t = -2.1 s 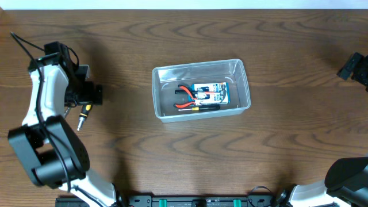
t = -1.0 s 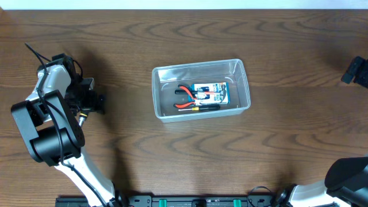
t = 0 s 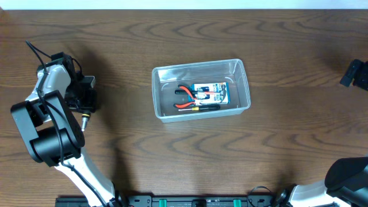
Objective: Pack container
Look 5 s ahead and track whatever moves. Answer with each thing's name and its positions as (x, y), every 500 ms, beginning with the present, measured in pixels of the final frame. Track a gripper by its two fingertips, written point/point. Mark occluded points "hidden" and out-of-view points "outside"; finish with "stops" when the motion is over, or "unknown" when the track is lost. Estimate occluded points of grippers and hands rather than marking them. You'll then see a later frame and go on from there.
stubby black and yellow screwdriver: (86, 116) (86, 116) (86, 116) hidden hidden hidden (178, 106) (176, 110) stops
robot's left gripper: (87, 111)/(92, 111) (87, 111)/(92, 111) (88, 110)/(93, 110) (102, 79)/(108, 81) (190, 71)/(194, 76) (193, 97)/(196, 102) (188, 90)/(199, 109) (130, 62)/(157, 82) (48, 90)/(81, 90) (56, 109)/(83, 107) (54, 116)/(79, 117)
robot's right gripper: (343, 81)/outside (343, 82)/outside (343, 83)/outside (342, 85)/outside (341, 86)/outside (341, 86)/outside (341, 85)/outside (341, 85)/outside (340, 85)/outside (340, 88)/outside (344, 89)/outside

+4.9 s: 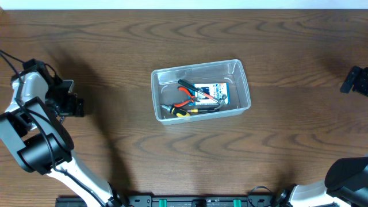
silver wrench: (65, 114) (65, 114) (65, 114) (66, 113) (74, 106) (80, 101) hidden hidden (183, 96) stops
robot's left gripper: (56, 114)/(82, 115) (55, 118)/(79, 121) (60, 118)/(74, 120) (64, 118)/(70, 119) (66, 117)/(66, 117) (92, 89)/(92, 89) (182, 73)/(182, 73) (190, 95)/(190, 96) (181, 83)/(187, 105) (161, 53)/(175, 79) (87, 45)/(120, 57)
robot's right gripper: (344, 90)/outside (345, 88)/outside (345, 88)/outside (345, 88)/outside (345, 89)/outside (344, 89)/outside (344, 89)/outside (343, 88)/outside (343, 88)/outside (289, 56)/(321, 58) (261, 50)/(293, 41)

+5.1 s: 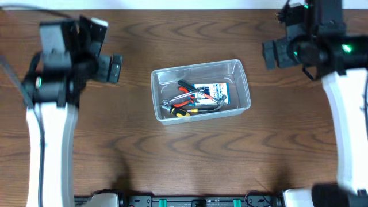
robot's left gripper: (83, 48)/(118, 60) (86, 105)/(121, 114) (93, 117)/(126, 125) (95, 119)/(127, 127) (95, 119)/(127, 127) (94, 119)/(127, 127) (94, 119)/(127, 127) (94, 119)/(127, 127) (94, 119)/(127, 127) (102, 122)/(134, 130) (100, 111)/(132, 113)
robot's right gripper: (264, 52)/(298, 43) (284, 104)/(322, 99) (273, 134)/(306, 129) (273, 140)/(305, 136) (280, 140)/(316, 137) (267, 116)/(301, 110) (264, 119)/(297, 113) stops

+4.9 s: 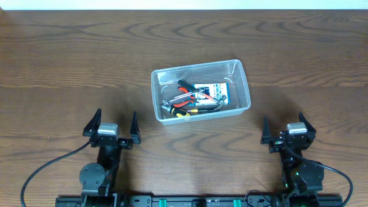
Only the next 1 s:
robot's left gripper: (102, 109)/(134, 113) (104, 117)/(133, 117) (108, 117)/(137, 117)

